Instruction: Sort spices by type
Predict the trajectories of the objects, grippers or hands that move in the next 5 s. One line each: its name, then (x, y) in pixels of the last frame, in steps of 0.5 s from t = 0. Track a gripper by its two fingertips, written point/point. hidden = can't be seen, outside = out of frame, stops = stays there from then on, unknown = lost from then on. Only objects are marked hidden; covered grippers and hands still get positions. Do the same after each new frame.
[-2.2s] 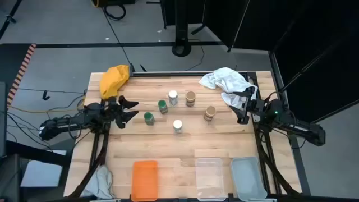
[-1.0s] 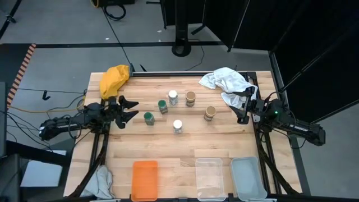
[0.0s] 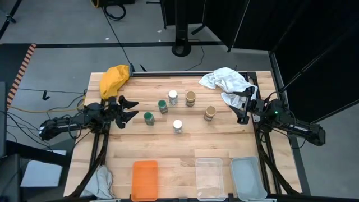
robot's left gripper: (138, 103)/(138, 112) (137, 102)/(137, 110) (132, 95)/(131, 102) (119, 84)/(115, 88) (118, 82)/(114, 84) (116, 81)/(110, 84) (116, 81)/(110, 84) (118, 82)/(112, 86) (121, 84)/(116, 87) stops
robot's right gripper: (229, 105)/(232, 92) (229, 105)/(232, 92) (229, 105)/(232, 92) (242, 107)/(238, 95) (277, 103)/(267, 89) (288, 81)/(281, 70) (238, 84)/(238, 77) (207, 113)/(210, 104) (206, 114)/(210, 103) (205, 114)/(208, 103) (205, 114)/(206, 101)

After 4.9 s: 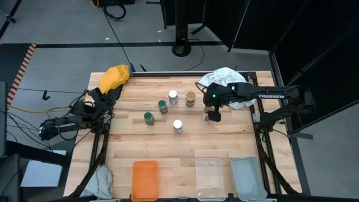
spice jar with tan lid: (209, 113) (208, 113) (208, 113) (208, 113) hidden (240, 149) hidden hidden hidden hidden (241, 164)
robot's left gripper: (123, 85)/(119, 88) (124, 86)/(121, 89) (124, 86)/(122, 89) (126, 87)/(123, 90) (126, 87)/(124, 90) (127, 88)/(125, 91) stops
robot's right gripper: (206, 113)/(207, 100) (205, 119)/(206, 106) (206, 119)/(208, 109) (205, 117)/(206, 107) (223, 131)/(227, 121) (245, 157)/(251, 148) (246, 173)/(252, 163) (236, 171)/(242, 162) (237, 171)/(244, 161) (239, 164)/(246, 154) (218, 122)/(226, 113)

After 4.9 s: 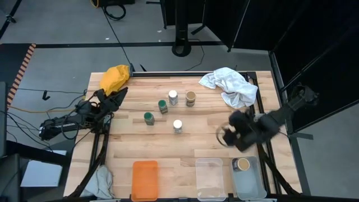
spice jar with tan lid: (191, 99) (191, 99) (190, 98) (190, 98) (190, 98) (192, 98) (199, 95) (207, 96) (221, 141) (239, 183) hidden
robot's right gripper: (222, 127)/(230, 118) (194, 99)/(200, 89) (184, 100)/(190, 88) (184, 99)/(192, 88) (184, 102)/(191, 92) (187, 101)/(193, 94) (186, 97)/(192, 90) (206, 98)/(212, 91) (223, 143)/(226, 136) (237, 185)/(243, 179) (247, 186)/(255, 180)

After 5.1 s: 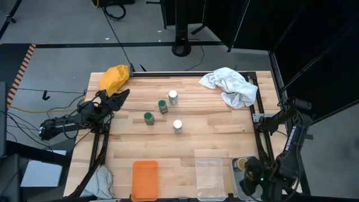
robot's left gripper: (129, 90)/(129, 91) (129, 89)/(128, 90) (128, 88)/(128, 90) (128, 88)/(128, 90) (132, 93)/(131, 95) (139, 97)/(142, 105) (149, 107)/(152, 116) (148, 111)/(149, 121) (150, 113)/(151, 124) (151, 115)/(152, 122) (153, 113)/(154, 120)
robot's right gripper: (246, 184)/(254, 178) (244, 173)/(253, 167) (239, 180)/(248, 173) (238, 183)/(247, 176) (239, 175)/(249, 168) (243, 163)/(253, 155) (235, 156)/(244, 148) (232, 153)/(241, 145) (231, 151)/(240, 143) stops

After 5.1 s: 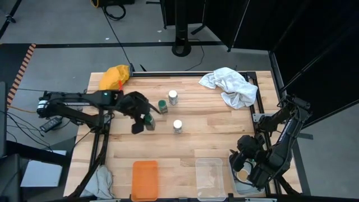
spice jar with green lid: (149, 122) (142, 139) hidden hidden hidden hidden (144, 168) stops
robot's left gripper: (151, 116)/(151, 122) (143, 127)/(143, 135) (137, 150)/(136, 158) (141, 158)/(142, 166) (145, 163)/(146, 171) (145, 162)/(146, 172) (146, 160)/(148, 173) (152, 117)/(157, 131) (163, 100)/(166, 112) (163, 96)/(167, 106) (163, 99)/(167, 109)
robot's right gripper: (231, 150)/(239, 142) (228, 146)/(234, 137) (220, 136)/(227, 127) (218, 132)/(226, 124) stops

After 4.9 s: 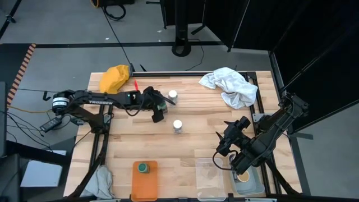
robot's left gripper: (162, 99)/(166, 109) (164, 99)/(168, 108) (164, 100)/(166, 106) (166, 100)/(168, 103) (165, 100)/(166, 103) (165, 96)/(167, 102) (163, 97)/(166, 109) (163, 99)/(166, 111) (162, 104)/(165, 114) (162, 106)/(165, 112) (167, 105)/(170, 110)

